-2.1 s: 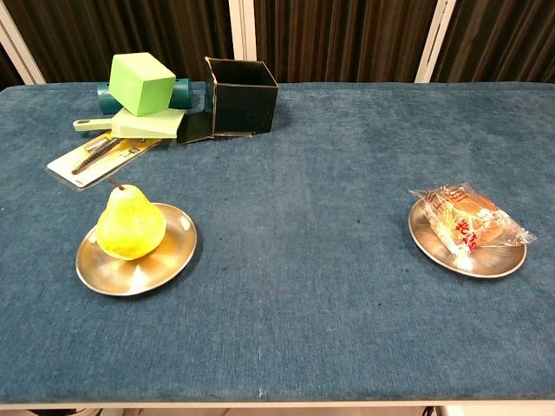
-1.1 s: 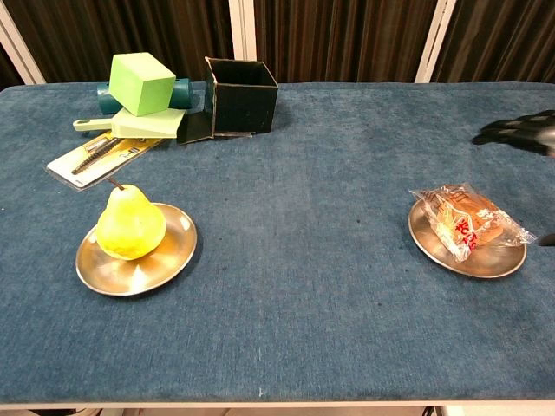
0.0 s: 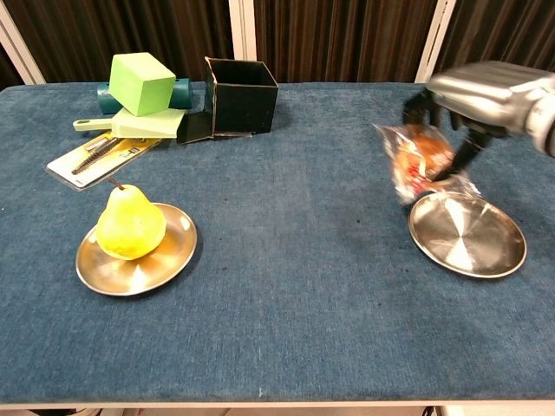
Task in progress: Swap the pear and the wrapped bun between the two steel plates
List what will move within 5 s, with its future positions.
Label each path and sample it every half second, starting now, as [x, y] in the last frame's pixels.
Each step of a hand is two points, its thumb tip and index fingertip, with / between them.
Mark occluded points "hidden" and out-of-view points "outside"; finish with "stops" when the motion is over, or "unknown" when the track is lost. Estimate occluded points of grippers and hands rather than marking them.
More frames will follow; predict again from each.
yellow pear: [131, 224] [131, 224] [131, 224] [131, 224] [131, 224] [134, 219] [172, 193] [274, 210] [311, 230] stops
plastic-wrapped bun: [422, 162] [309, 161] [283, 169] stops
left robot hand: outside outside outside [47, 255]/[76, 148] [139, 260]/[160, 159] [143, 253]/[158, 194] [187, 228]/[195, 172] [288, 247]/[299, 183] [321, 227]/[328, 146] [317, 156]/[316, 45] [295, 173]/[293, 100]
right robot hand: [434, 179]/[409, 130] [322, 181]/[298, 119] [317, 196]/[276, 108] outside outside outside outside outside outside outside outside

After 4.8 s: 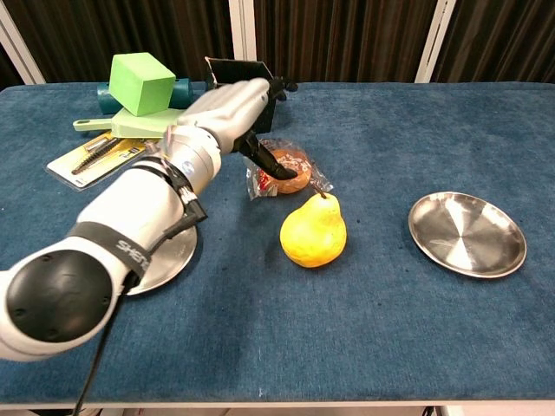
yellow pear: [313, 232] [313, 232] [313, 232] [313, 232] [313, 232] [313, 232] [315, 232] [347, 204] [456, 179] [478, 212] [478, 213]
plastic-wrapped bun: [283, 169] [280, 158] [254, 129] [134, 200] [147, 235] stops
left robot hand: [296, 174]/[296, 88] [293, 171]/[289, 118] [271, 146]/[265, 102] [155, 221]/[159, 178] [159, 263]/[193, 153] outside outside outside outside outside outside
right robot hand: outside outside outside outside outside [376, 264]/[308, 161] [345, 268]/[299, 194] [355, 243]/[324, 188] [461, 216]/[425, 157] [493, 248]/[433, 158] [535, 257]/[470, 145]

